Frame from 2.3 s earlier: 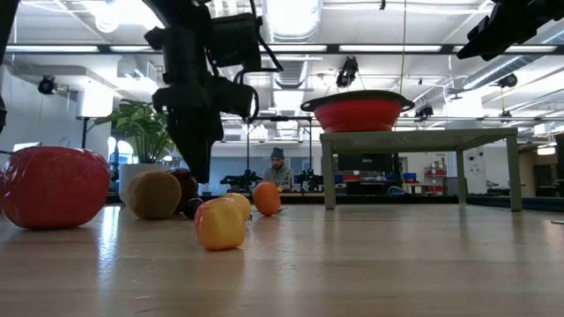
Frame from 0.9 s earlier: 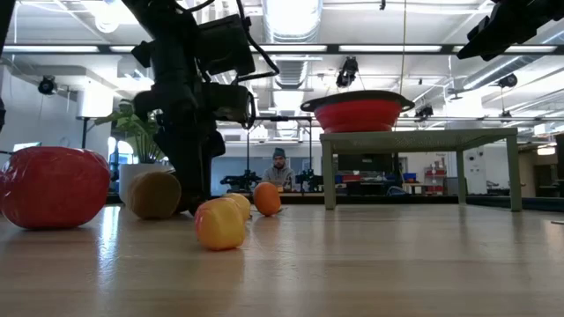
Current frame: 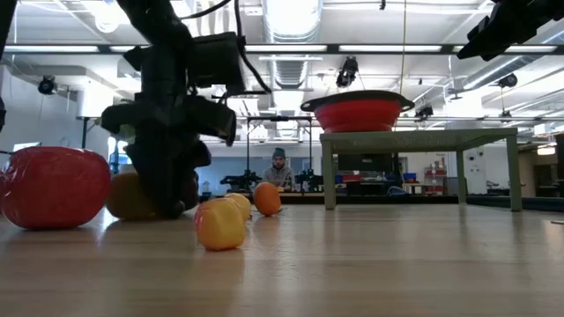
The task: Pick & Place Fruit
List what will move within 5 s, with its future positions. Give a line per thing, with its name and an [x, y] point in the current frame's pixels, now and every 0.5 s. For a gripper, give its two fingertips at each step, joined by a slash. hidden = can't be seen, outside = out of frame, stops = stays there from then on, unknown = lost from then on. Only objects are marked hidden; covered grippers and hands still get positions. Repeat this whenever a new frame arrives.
small dark round fruit: [175, 209] [178, 209] [189, 208] [191, 208] [191, 208] [232, 174] [282, 131] [327, 75] [343, 33] [340, 28] [335, 63]
robot's left gripper: [173, 208]/[160, 205] [171, 215]/[157, 214] [179, 214]/[172, 214] [183, 213]/[180, 213] [182, 213]/[182, 213] [207, 193]/[207, 193] [267, 147]/[267, 147] [317, 86]/[317, 86] [341, 40]/[341, 40] [333, 34]/[333, 34] [332, 75]/[332, 75]

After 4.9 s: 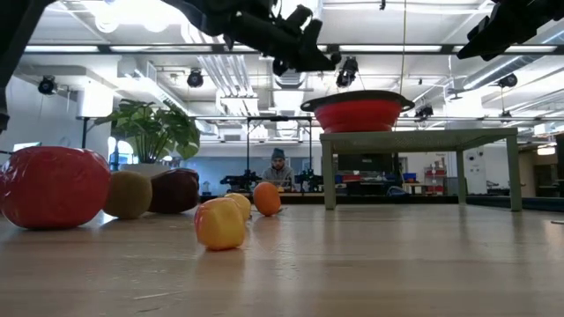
small dark round fruit: [336, 58] [331, 84] [331, 85] hidden hidden hidden hidden hidden hidden hidden hidden
robot's left gripper: [331, 66]/[332, 66] [328, 90]/[328, 90] [327, 92]/[328, 92] [324, 93]/[330, 91] [323, 95]/[330, 93] [319, 87]/[323, 86] [309, 80]/[307, 78] [256, 106]/[247, 102] [237, 144]/[223, 143] [240, 176]/[227, 180] [239, 194]/[227, 198]

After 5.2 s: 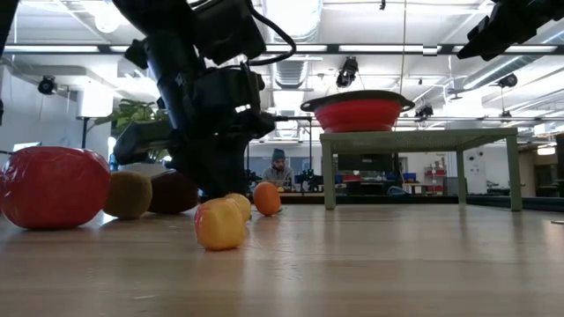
small red berry: hidden hidden hidden hidden [293, 141] [309, 115] [328, 83] [332, 72] [337, 81] [340, 86] hidden
robot's left gripper: [238, 199]/[225, 204] [226, 216]/[222, 218] [225, 216]/[224, 217] [227, 215]/[226, 215] [290, 153]/[290, 153] [355, 75]/[355, 75] [355, 46]/[355, 47] [342, 59]/[342, 59] [345, 67]/[345, 67] [349, 73]/[349, 74] [347, 74]/[349, 76]

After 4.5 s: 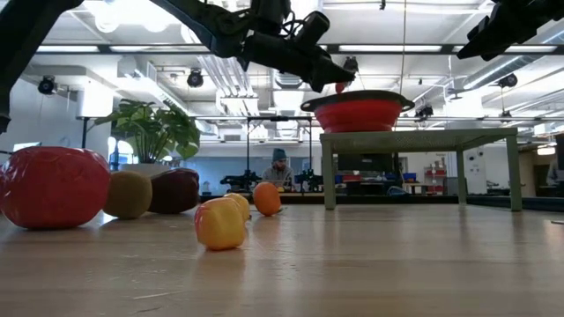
robot's left gripper: [349, 73]/[349, 74] [347, 74]/[349, 76] [343, 52]/[347, 57] [338, 36]/[339, 40] [306, 66]/[303, 68] [268, 86]/[261, 86] [214, 135]/[202, 134] [207, 185]/[192, 186] [219, 193]/[205, 197] [221, 213]/[206, 217] [212, 224]/[207, 225]

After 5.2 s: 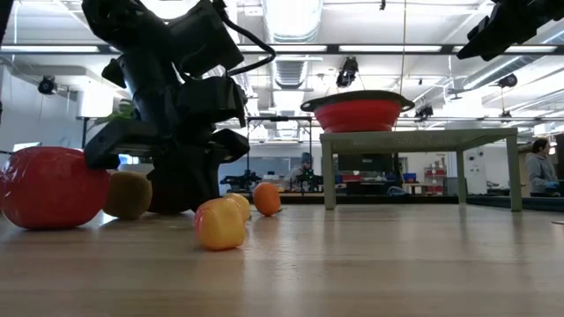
yellow-red fruit: [234, 209] [249, 202] [296, 148] [340, 82] [349, 39] [337, 56] [341, 78] hidden hidden hidden hidden
robot's left gripper: [209, 225]/[208, 225] [223, 206]/[222, 206] [271, 158]/[271, 158] [325, 93]/[325, 93] [336, 37]/[336, 37] [323, 65]/[323, 65] [328, 85]/[328, 85] [326, 85]/[327, 86] [322, 79]/[325, 86] [330, 57]/[328, 64] [318, 38]/[305, 32]

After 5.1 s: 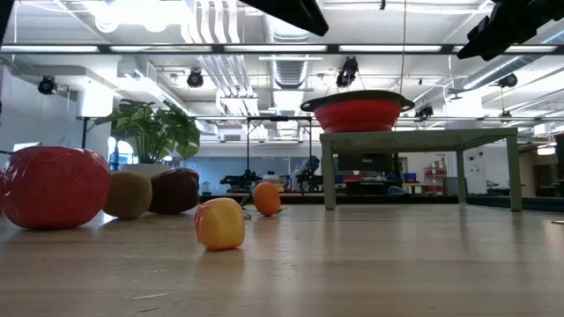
yellow-red fruit: [219, 224] [219, 224] [219, 224] [219, 224] [219, 224] [220, 224] [221, 224] [240, 209] [337, 121] hidden [389, 1]
robot's left gripper: [316, 30]/[300, 23] [315, 40]/[273, 25] [273, 130]/[213, 126] [245, 182]/[178, 185] [239, 214]/[172, 225] [241, 224]/[174, 240] [244, 218]/[194, 229] [238, 217]/[206, 224] [339, 119]/[329, 123] outside outside

